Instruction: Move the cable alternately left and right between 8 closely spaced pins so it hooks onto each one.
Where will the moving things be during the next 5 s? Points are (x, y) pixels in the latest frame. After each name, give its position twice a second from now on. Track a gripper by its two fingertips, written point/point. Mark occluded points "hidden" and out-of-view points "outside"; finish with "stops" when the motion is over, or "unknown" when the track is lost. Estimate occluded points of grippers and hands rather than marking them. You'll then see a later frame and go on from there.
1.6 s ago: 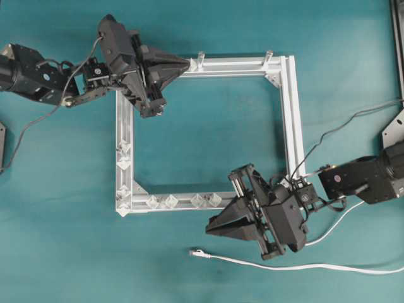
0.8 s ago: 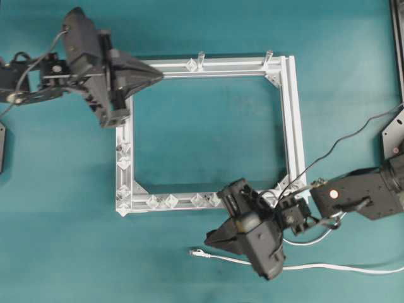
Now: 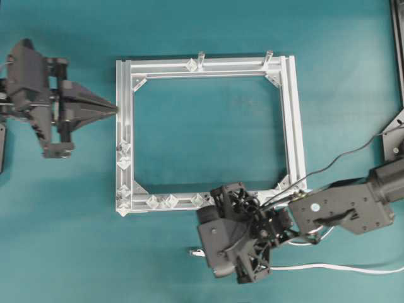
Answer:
white cable: (322, 251) (322, 251) (322, 251) (322, 251) (325, 252) (331, 254) (336, 250) (335, 248) (334, 247) (332, 244) (329, 238)
robot's left gripper: (109, 100)/(109, 104) (50, 102)/(50, 107) (26, 107)/(25, 112) (30, 108)/(29, 113) stops
robot's right gripper: (202, 256)/(198, 232) (194, 264)/(191, 239) (194, 263)/(192, 240) (193, 265)/(192, 243) (197, 257)/(197, 250) (233, 240)/(237, 232) (274, 206)/(280, 202) (271, 191)/(278, 190) (269, 192)/(276, 191) (269, 191)/(276, 189) (267, 165)/(274, 164)

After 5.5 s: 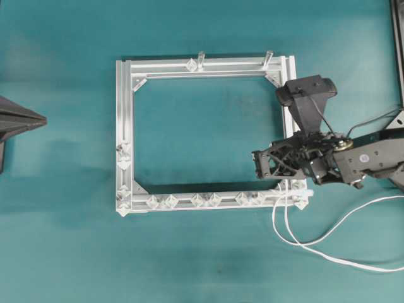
white cable: (327, 233) (323, 230) (319, 227) (320, 230) (321, 232) (321, 233) (321, 233) (321, 233) (319, 231) (316, 229) (313, 226)
robot's right gripper: (269, 148)/(276, 148) (246, 139)/(253, 139) (221, 141)/(228, 141) (219, 158)/(226, 157) (219, 178)/(225, 177) (221, 188)/(228, 188) (221, 189)/(228, 188) (221, 189)/(228, 189) (216, 202)/(223, 201) (213, 223)/(220, 222) (204, 227)/(211, 225)

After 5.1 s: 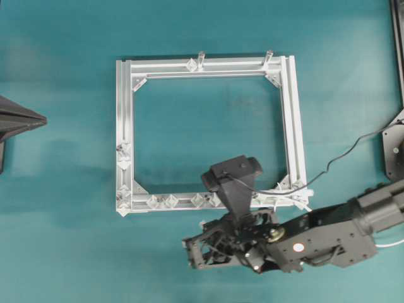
white cable: (312, 226) (307, 224) (308, 224) (309, 223) (309, 223) (309, 223) (308, 221) (305, 216) (303, 214) (297, 212) (292, 212)
robot's right gripper: (199, 228)/(206, 226) (176, 227)/(184, 226) (177, 208)/(184, 207) (174, 195)/(181, 194) (174, 193)/(181, 192) (174, 193)/(181, 192) (172, 178)/(179, 177) (169, 154)/(176, 153) (165, 149)/(172, 148) (139, 149)/(146, 148) (127, 149)/(134, 148)

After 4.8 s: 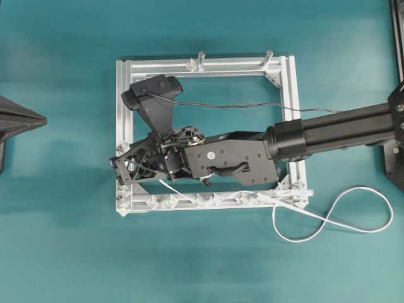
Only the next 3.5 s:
white cable: (291, 211) (293, 213) (294, 215) (294, 215) (293, 215) (292, 216) (289, 216) (281, 216)
robot's right gripper: (127, 148)/(134, 146) (127, 164)/(134, 162) (127, 181)/(134, 179) (127, 186)/(134, 184) (127, 186)/(134, 184) (124, 200)/(131, 197) (124, 216)/(132, 214) (103, 223)/(110, 220)

